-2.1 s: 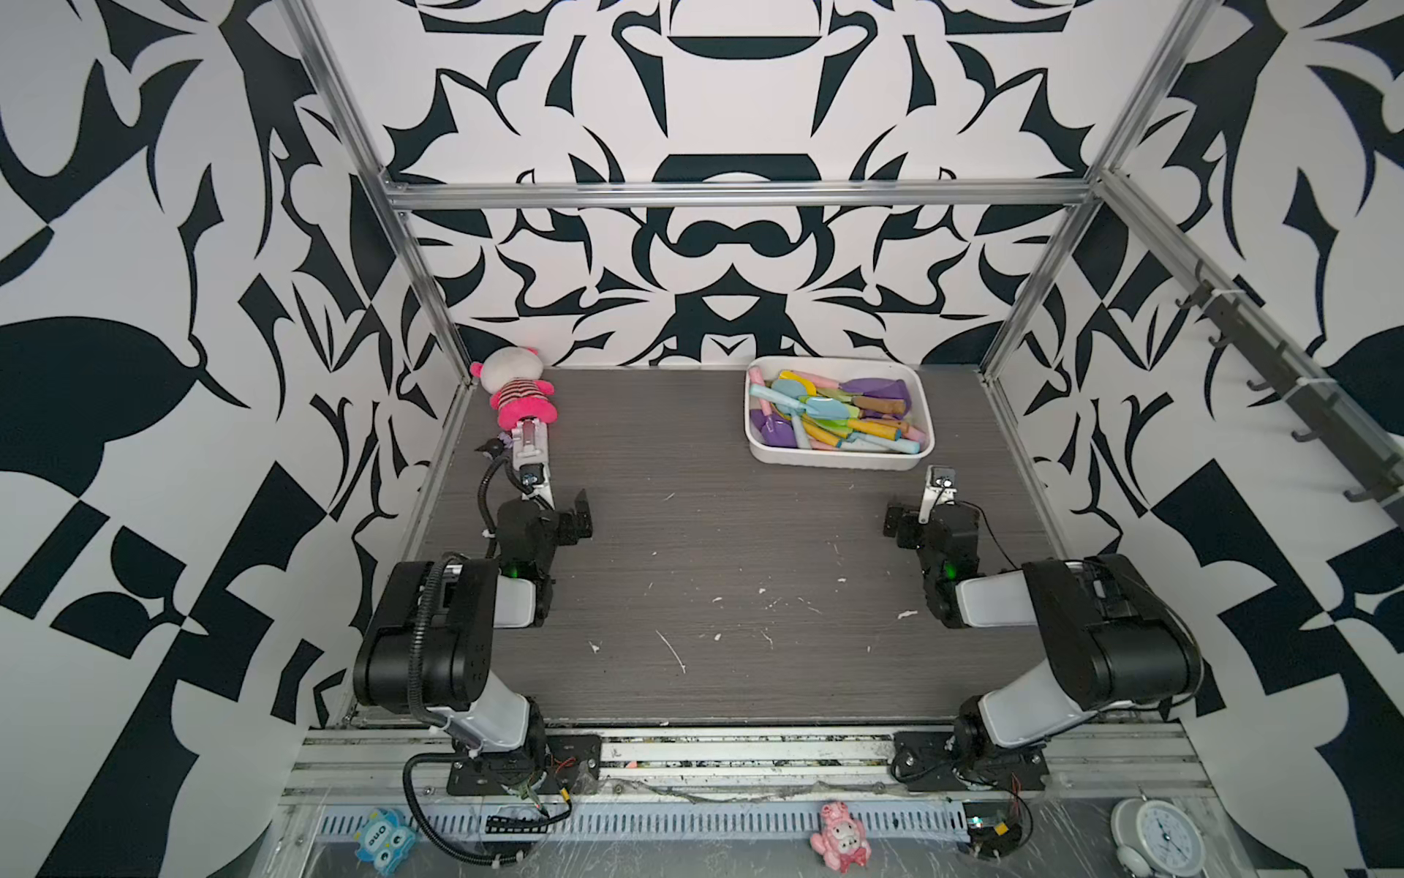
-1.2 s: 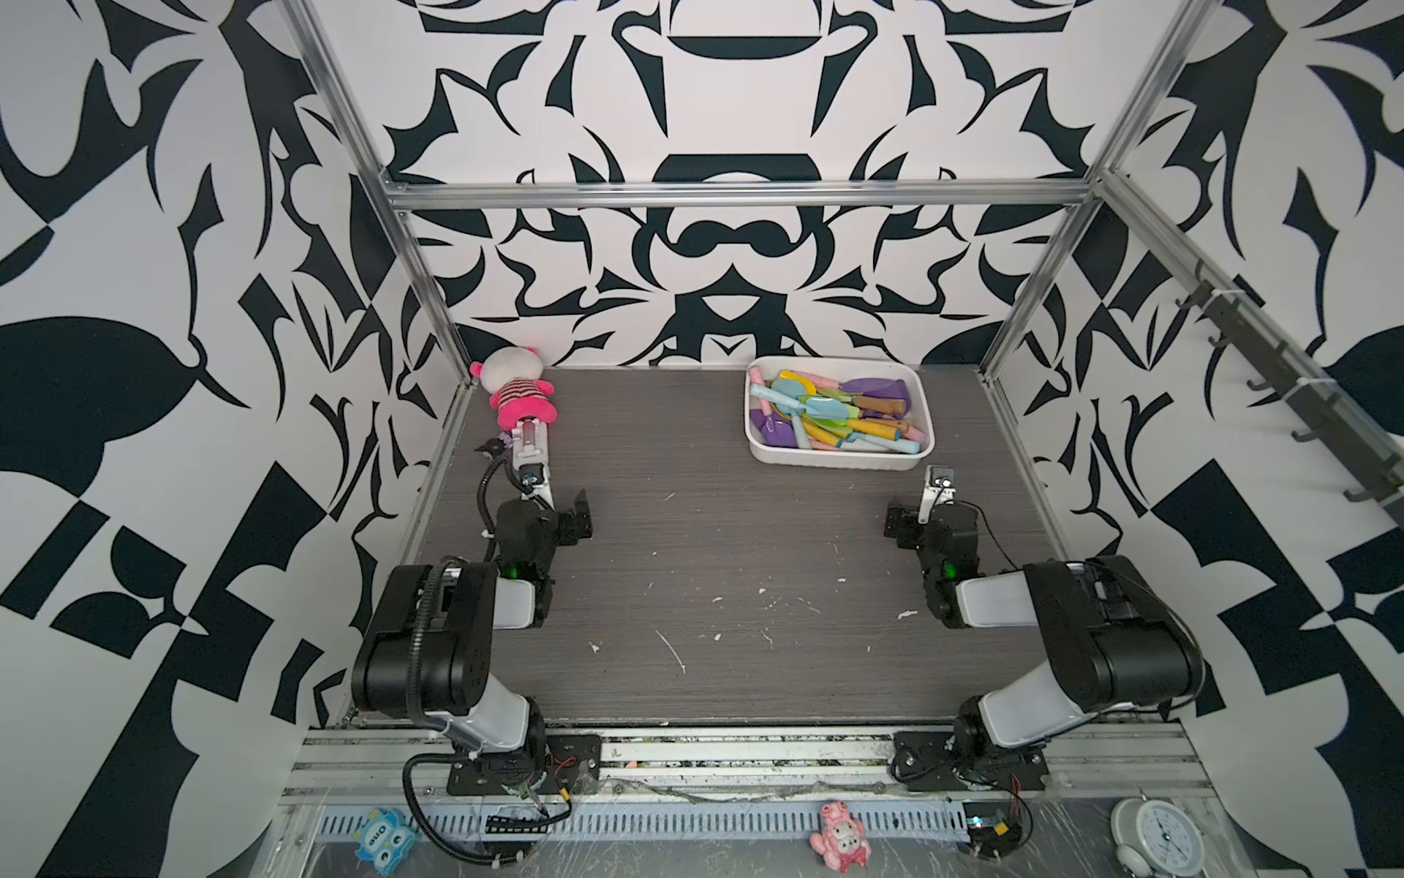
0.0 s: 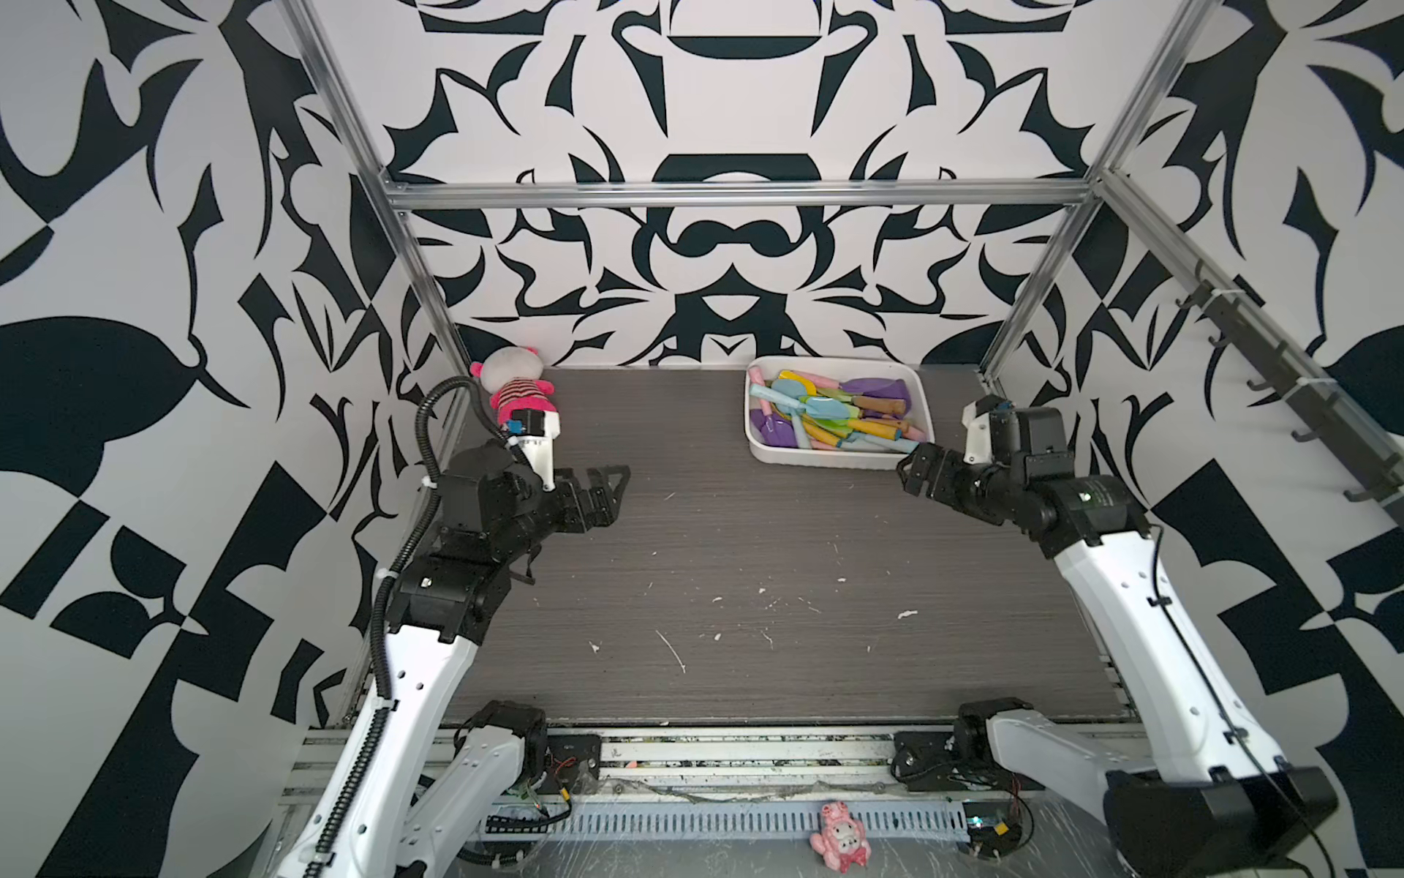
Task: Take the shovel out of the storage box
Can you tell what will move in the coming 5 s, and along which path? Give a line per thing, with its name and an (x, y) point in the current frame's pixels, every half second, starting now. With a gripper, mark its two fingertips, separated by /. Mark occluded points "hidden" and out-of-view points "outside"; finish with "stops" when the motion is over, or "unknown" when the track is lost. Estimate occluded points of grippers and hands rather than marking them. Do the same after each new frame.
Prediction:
light blue shovel: (807, 406) (807, 406) (807, 406) (807, 406) (807, 406) (804, 408) (805, 410) (808, 407) (810, 397) (811, 386) (811, 378)
robot's left gripper: (573, 473)/(627, 471) (641, 467)/(694, 487) (656, 480)/(707, 505) (658, 477)/(710, 499) (654, 467)/(707, 488) (648, 464)/(702, 484) (647, 462)/(702, 483) (662, 446)/(716, 467) (675, 428)/(727, 449) (711, 411)/(758, 436) (752, 401)/(792, 428)
robot's right gripper: (899, 466)/(951, 486) (873, 421)/(916, 435) (839, 398)/(865, 417) (821, 406)/(834, 432) (812, 412)/(820, 435) (818, 412)/(822, 429) (823, 421)/(823, 423) (829, 416)/(830, 417) (836, 399)/(837, 400) (838, 392)/(839, 393) (825, 387)/(826, 387)

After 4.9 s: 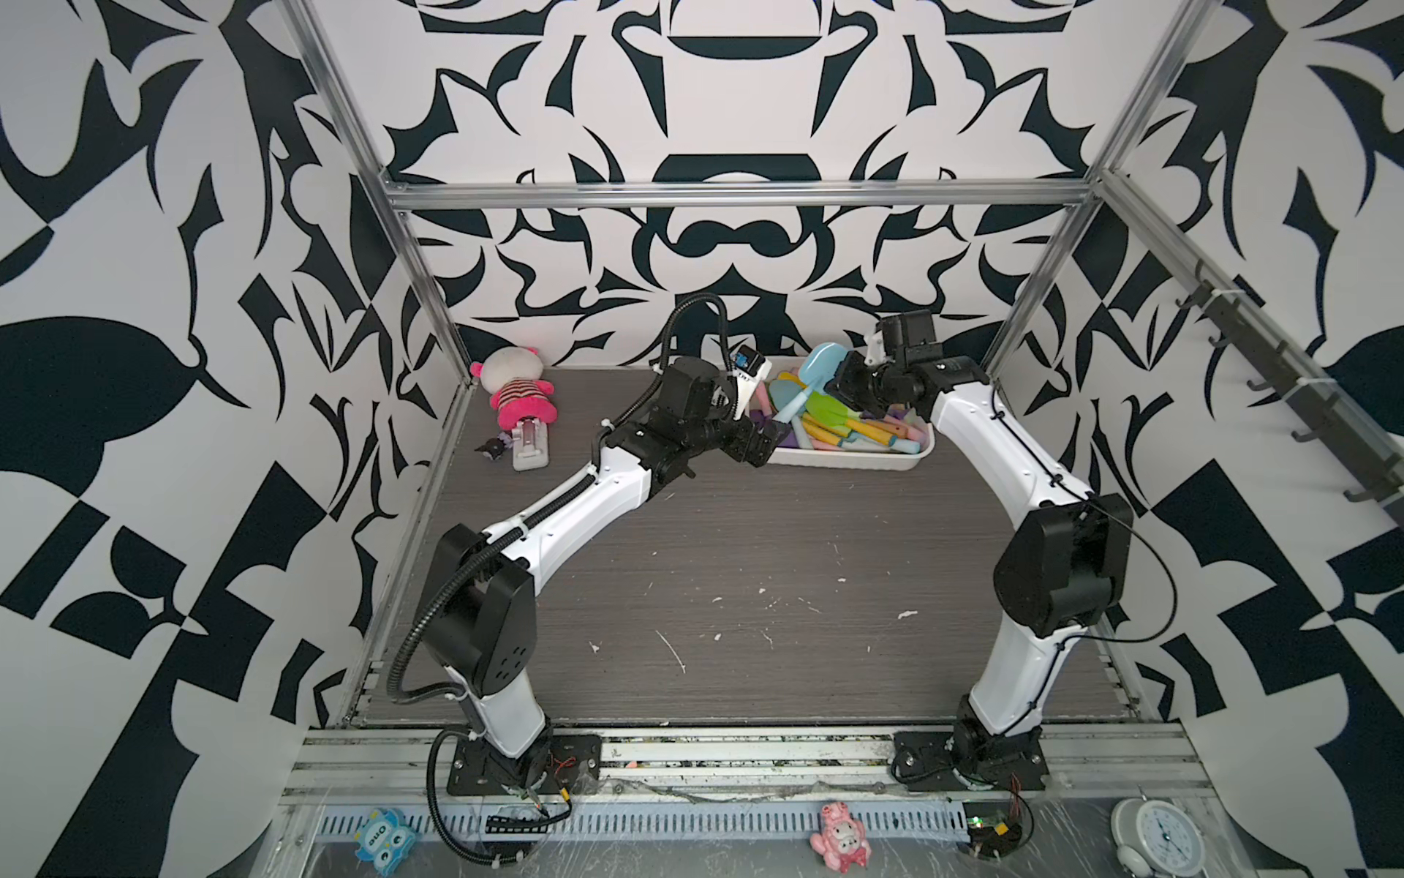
light blue shovel: (812, 378) (808, 381) (802, 384) (798, 386) (794, 386) (744, 378) (687, 371) (695, 389) (704, 406) (717, 414) (724, 417)
robot's left gripper: (745, 400)/(787, 428) (761, 405)/(792, 427) (766, 414)/(784, 428) (769, 421)/(779, 429) (764, 425)/(773, 433) (718, 417)/(729, 422) (676, 402)/(688, 403) (687, 415)/(699, 414) (698, 428)/(708, 427) (712, 436)/(723, 435) (712, 434)/(737, 429)
robot's right gripper: (828, 387)/(829, 388) (819, 391)/(820, 392) (812, 398)/(813, 399) (807, 400)/(808, 401) (801, 391)/(818, 404) (823, 367)/(862, 387) (836, 391)/(881, 409) (838, 403)/(876, 423) (861, 395)/(892, 412) (861, 409)/(891, 421) (857, 427)/(888, 435)

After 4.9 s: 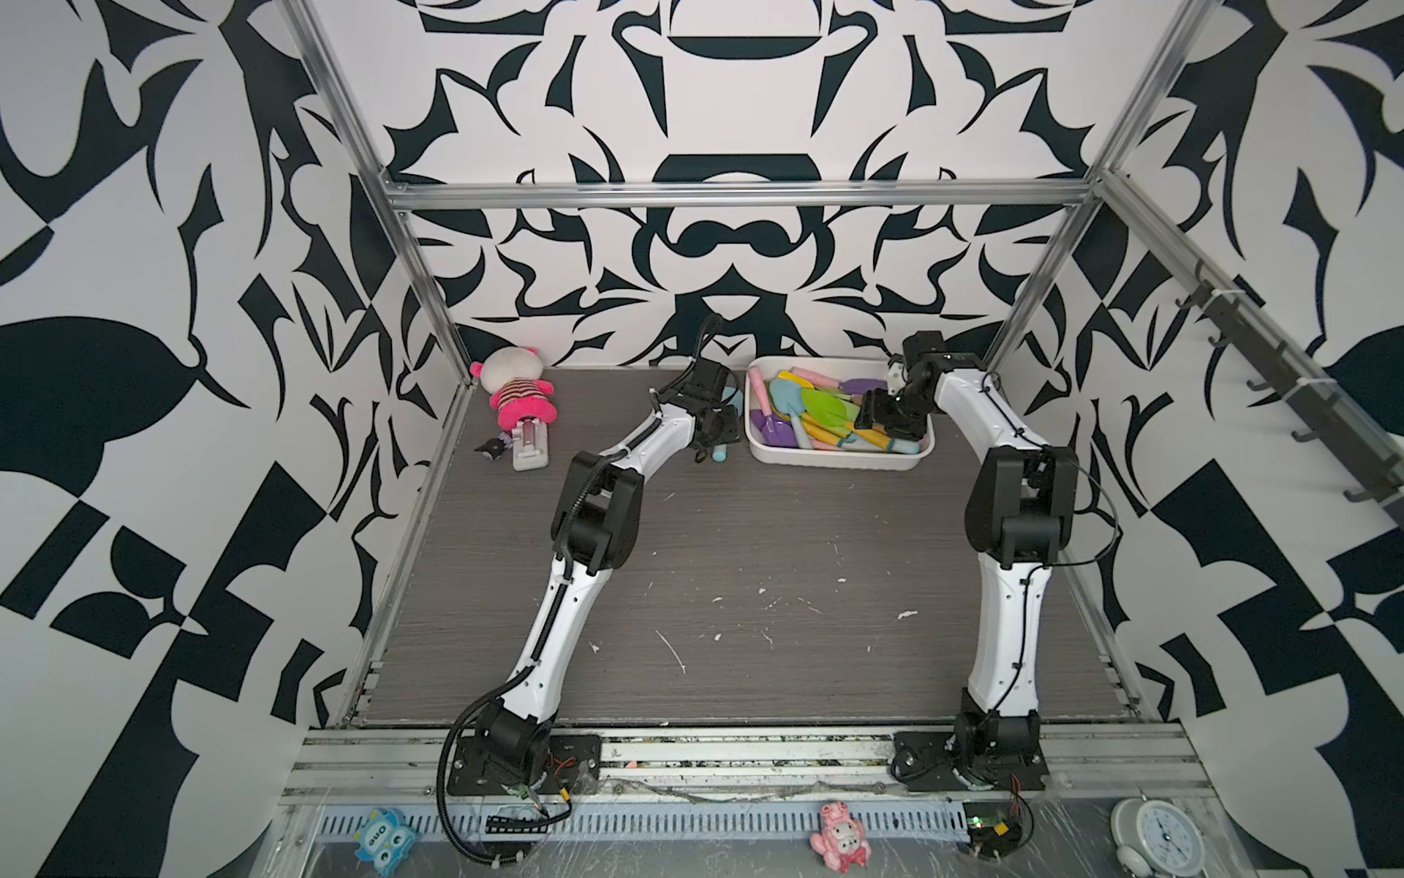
green shovel with yellow handle: (845, 419) (845, 419) (846, 414) (847, 408) (834, 397) (821, 386) (798, 389) (791, 399) (786, 404) (770, 407) (732, 413)
robot's left gripper: (713, 435)/(736, 430) (699, 429)/(731, 423) (674, 381)/(710, 374) (664, 384)/(701, 376) (671, 377)/(707, 367) (717, 360)/(750, 346) (755, 385)/(781, 373) (770, 385)/(777, 381) (775, 384)/(775, 383) (757, 385)/(757, 385) (727, 389)/(727, 389)
robot's right gripper: (857, 425)/(888, 433) (859, 432)/(885, 435) (858, 437)/(879, 438) (853, 442)/(862, 442) (860, 429)/(870, 429) (843, 427)/(853, 428) (803, 429)/(813, 431) (793, 442)/(802, 444) (792, 445)/(801, 447) (789, 436)/(809, 440) (805, 410)/(852, 411)

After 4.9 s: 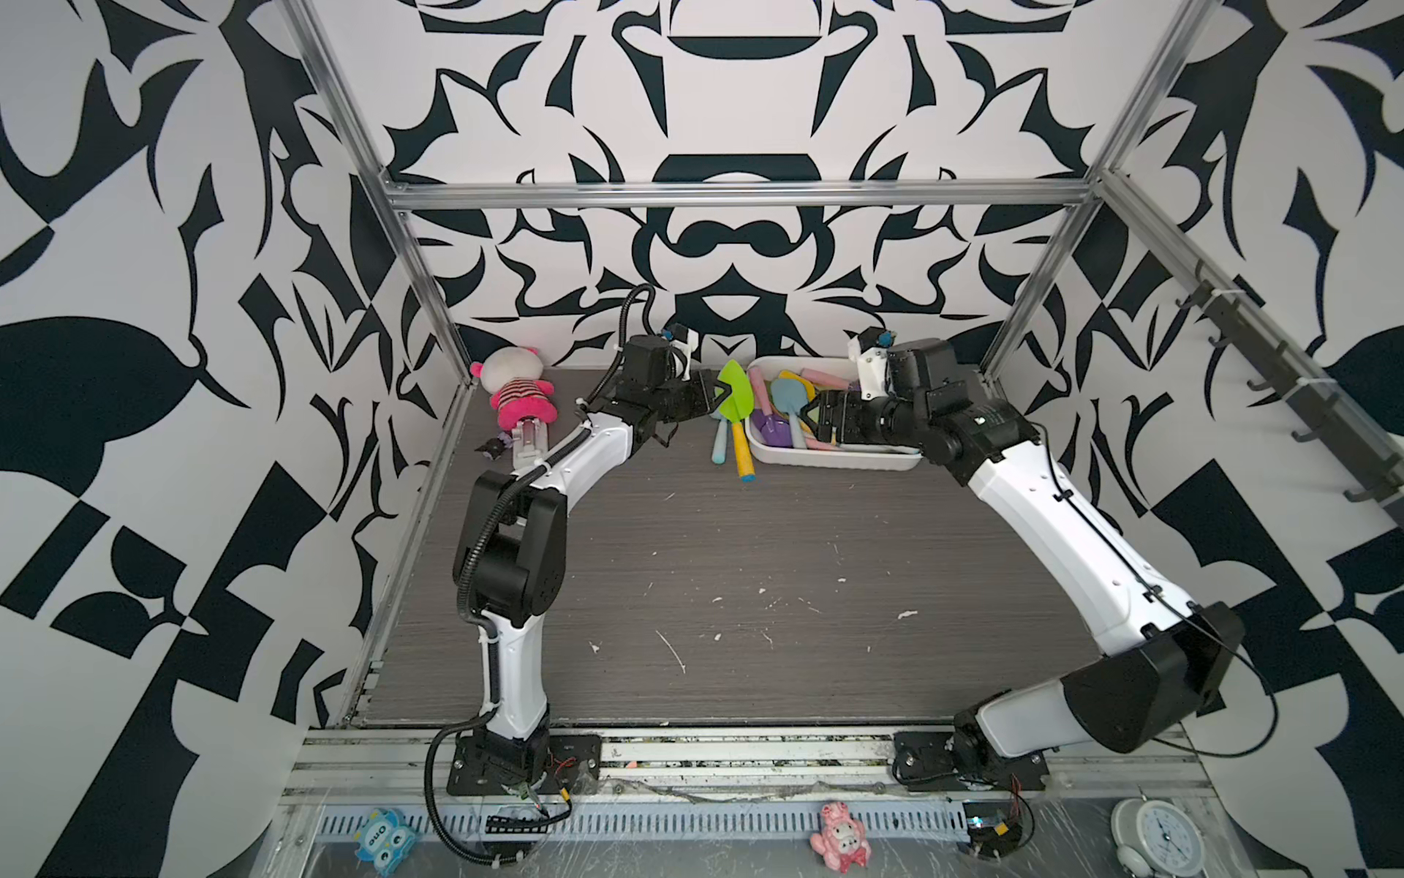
green shovel with yellow handle: (737, 413) (714, 415) (695, 417) stops
light blue shovel: (792, 408) (792, 408) (792, 408) (792, 408) (792, 408) (792, 408) (792, 408) (792, 408) (799, 400) (809, 386) (820, 372)
robot's left gripper: (730, 389)/(731, 389) (708, 392)/(708, 392) (690, 392)/(690, 392) (686, 394)/(686, 394) (683, 393)/(684, 393) (681, 396)/(686, 395) (664, 398)/(685, 394) (635, 351)/(666, 345) (616, 343)/(650, 336) (647, 349)/(677, 335) (737, 357)/(763, 341)
robot's right gripper: (802, 412)/(845, 414) (816, 407)/(868, 405) (812, 416)/(862, 413) (802, 419)/(849, 419) (804, 417)/(843, 423) (794, 422)/(824, 430) (790, 432)/(814, 439) (791, 435)/(809, 438) (798, 437)/(807, 438) (817, 412)/(827, 412) (823, 401)/(833, 401)

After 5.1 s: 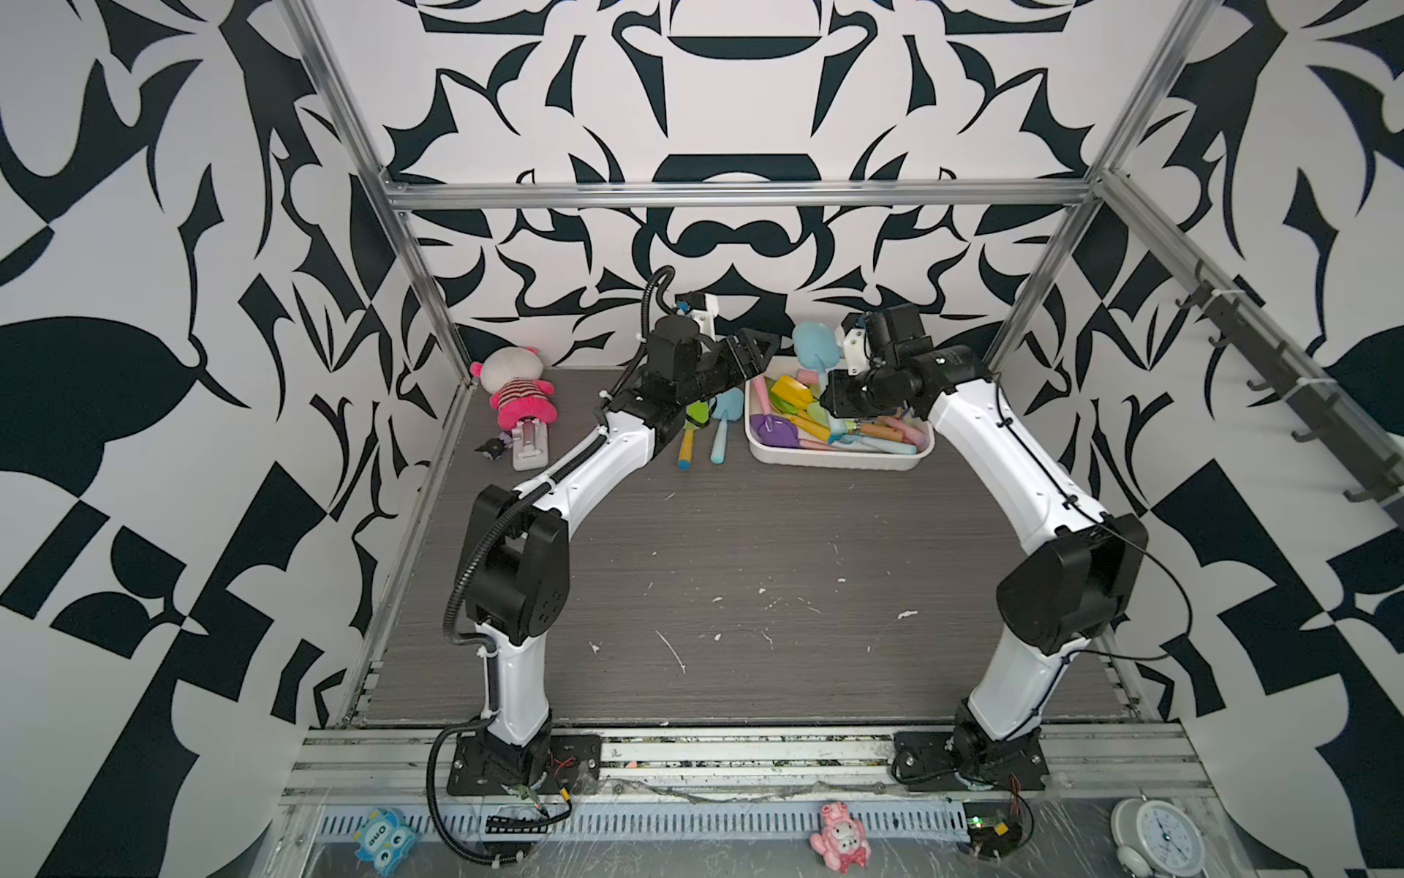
light blue shovel: (823, 369) (812, 378) (801, 387) (791, 393) (785, 393) (778, 393) (778, 393) (788, 393) stops
robot's left gripper: (748, 353)/(773, 338) (768, 353)/(788, 340) (776, 364)/(782, 360) (781, 364)/(783, 363) (759, 364)/(760, 363) (768, 364)/(770, 363) (771, 362)/(772, 360) (762, 364)/(779, 354) (751, 382)/(786, 385) (765, 439)/(797, 452) (770, 442)/(782, 446)
robot's right gripper: (822, 400)/(832, 400) (809, 410)/(819, 410) (796, 420)/(807, 419) (794, 426)/(807, 425) (802, 385)/(837, 389) (789, 366)/(811, 374) (789, 367)/(792, 369) (803, 369)/(803, 369) (821, 373)/(821, 374) stops

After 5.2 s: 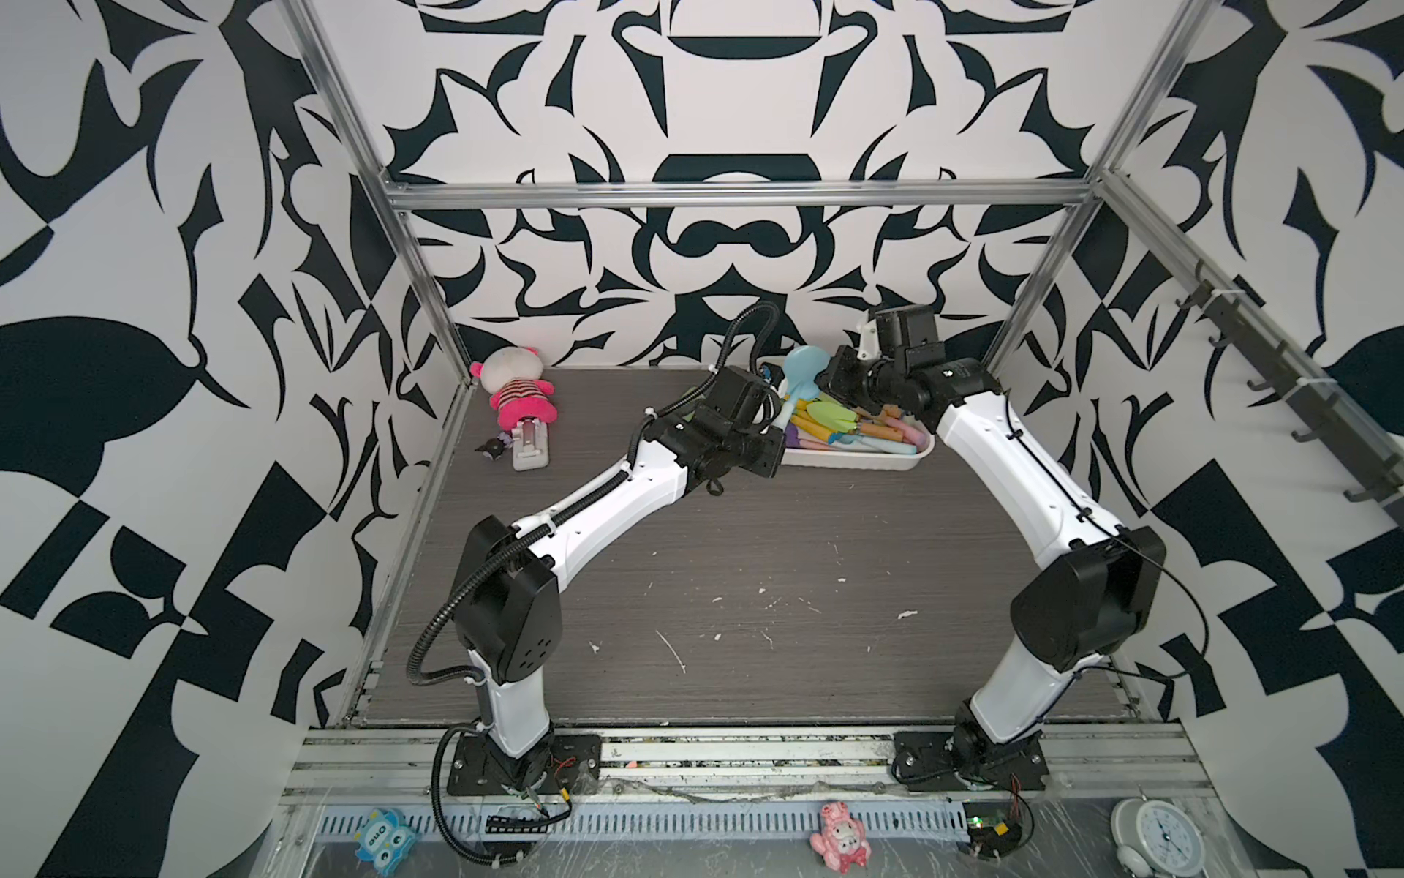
light blue shovel: (796, 393) (785, 392) (745, 386) (682, 379) (661, 397) (655, 405) (661, 411) stops
robot's left gripper: (770, 440)/(782, 445) (763, 438)/(776, 444) (725, 430)/(737, 433) (671, 421)/(683, 421) (653, 431)/(665, 430) (649, 440)/(660, 440) (654, 441)/(664, 441) (655, 440)/(665, 440) (646, 441)/(671, 440) (634, 404)/(670, 401) (622, 382)/(661, 378)
robot's right gripper: (816, 379)/(817, 380) (794, 369)/(825, 384) (808, 355)/(851, 371) (813, 366)/(856, 382) (822, 388)/(862, 406) (834, 401)/(874, 418) (868, 412)/(909, 428) (867, 422)/(906, 438) (866, 424)/(907, 436) stops

